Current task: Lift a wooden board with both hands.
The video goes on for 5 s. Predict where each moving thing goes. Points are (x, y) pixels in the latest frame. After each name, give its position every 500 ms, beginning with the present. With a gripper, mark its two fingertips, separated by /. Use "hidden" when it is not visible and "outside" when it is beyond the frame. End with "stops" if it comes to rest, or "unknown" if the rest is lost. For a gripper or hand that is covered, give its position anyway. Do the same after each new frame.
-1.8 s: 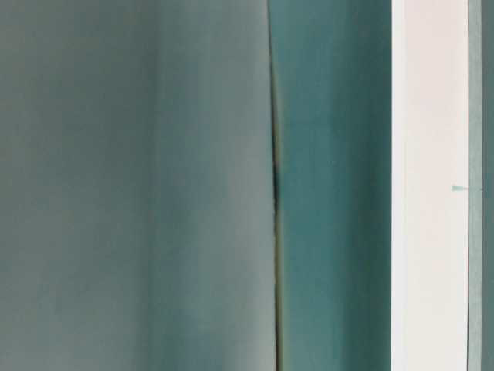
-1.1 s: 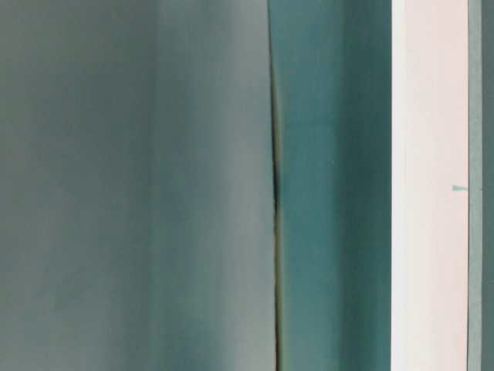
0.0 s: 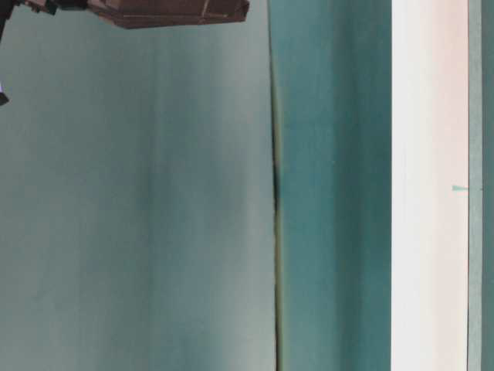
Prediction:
pale wooden board: (430, 187) (430, 187) (430, 187) (430, 187) (430, 187) (430, 187) (430, 187) (428, 187) (427, 186) (363, 186) (251, 189)
left gripper: outside (250, 369)/(255, 369) (292, 349)/(312, 369) (352, 359)/(390, 369) (401, 364)/(444, 369) (421, 366)/(460, 369) (434, 369)/(462, 369) (447, 369)/(460, 369) (445, 369)/(457, 369) outside outside
right gripper: (245, 14)/(249, 4) (250, 18)/(258, 0) (269, 24)/(293, 0) (325, 27)/(363, 0) (386, 23)/(429, 0) (418, 19)/(458, 0) (423, 22)/(460, 0) (447, 4)/(461, 0) (445, 1)/(459, 0) (382, 0)/(395, 0) (275, 0)/(287, 0)

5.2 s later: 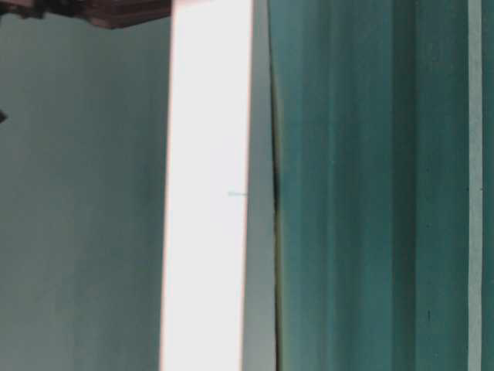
pale wooden board: (207, 190) (83, 187) hidden hidden hidden hidden (44, 181) (181, 181) (278, 183) (347, 188) (391, 190)
left gripper: outside outside outside outside outside outside outside (216, 369)/(227, 369) (300, 369)/(312, 369) (369, 369)/(381, 369) (414, 369)/(425, 369)
right gripper: (233, 0)/(245, 0) (114, 0)/(126, 0) outside outside outside outside outside (214, 0)/(225, 0) (295, 2)/(306, 0) (363, 8)/(374, 0) (408, 11)/(418, 2)

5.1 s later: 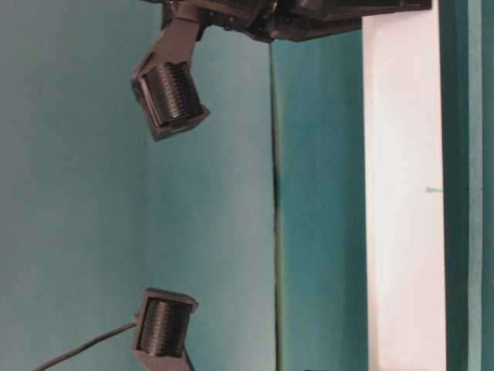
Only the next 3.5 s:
pale wooden board: (404, 190) (424, 187) (430, 189) stops
left gripper: (427, 369)/(438, 369) (446, 369)/(457, 369) (451, 369)/(463, 369) (452, 369)/(463, 369) (450, 369)/(463, 369) (439, 369)/(463, 369) (340, 369)/(370, 369) (161, 369)/(167, 369)
right gripper: (421, 12)/(431, 2) (444, 7)/(455, 0) (451, 11)/(461, 0) (452, 12)/(463, 1) (451, 12)/(464, 0) (444, 4)/(467, 0) (343, 20)/(379, 1) (164, 28)/(172, 3)

